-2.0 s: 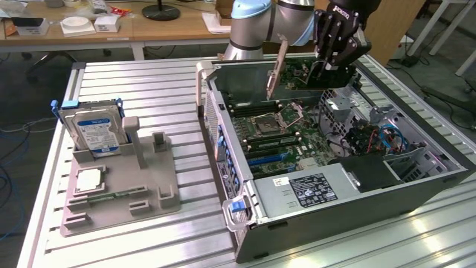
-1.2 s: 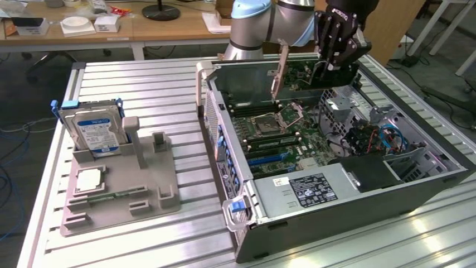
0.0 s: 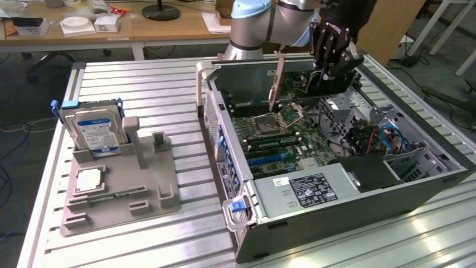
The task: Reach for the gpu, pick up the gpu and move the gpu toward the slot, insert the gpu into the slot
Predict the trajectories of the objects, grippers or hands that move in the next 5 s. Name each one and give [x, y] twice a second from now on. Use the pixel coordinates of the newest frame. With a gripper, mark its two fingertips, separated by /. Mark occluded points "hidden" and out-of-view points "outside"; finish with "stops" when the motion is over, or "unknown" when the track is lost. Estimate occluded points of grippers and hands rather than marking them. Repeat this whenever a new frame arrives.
graphics card: [312, 82] [310, 85] [307, 88] [304, 90] [302, 91] [299, 93] [295, 96] [292, 100] [290, 102] [288, 103] [287, 105]
gripper: [316, 84]/[320, 89] [315, 87]/[319, 93] [312, 89]/[316, 95] [309, 91]/[312, 96] [306, 92]/[309, 98] [303, 94]/[307, 99] [300, 97]/[304, 102] [296, 100]/[300, 106] [294, 101]/[298, 107] [293, 103]/[296, 109] [293, 105]/[296, 111]

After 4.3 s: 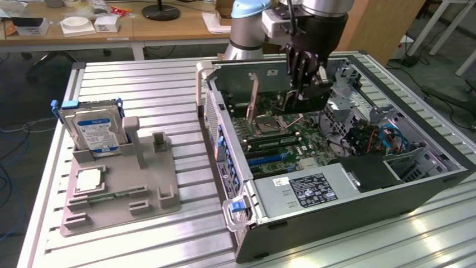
graphics card: [289, 103] [288, 105] [287, 106] [286, 109] [283, 111] [281, 114] [280, 118] [279, 119] [279, 121] stops
gripper: [294, 102]/[297, 108] [293, 104]/[296, 110] [293, 106]/[296, 112] [292, 108]/[296, 114] [289, 111]/[293, 117] [287, 113]/[291, 119] [286, 116]/[289, 122] [284, 119]/[288, 125] [283, 120]/[286, 126] stops

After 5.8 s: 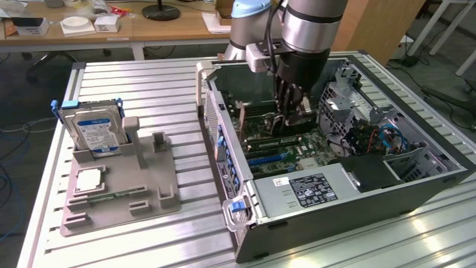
graphics card: [277, 127] [276, 129] [274, 131] [273, 133] [272, 135] [271, 138] [270, 140] [269, 142] stops
gripper: [281, 126]/[284, 132] [281, 127]/[283, 133] [280, 129]/[282, 135] [279, 131]/[282, 137] [277, 133]/[280, 139] [276, 136]/[279, 142] [275, 138]/[278, 144] [274, 140]/[277, 146] [273, 142]/[276, 148] stops

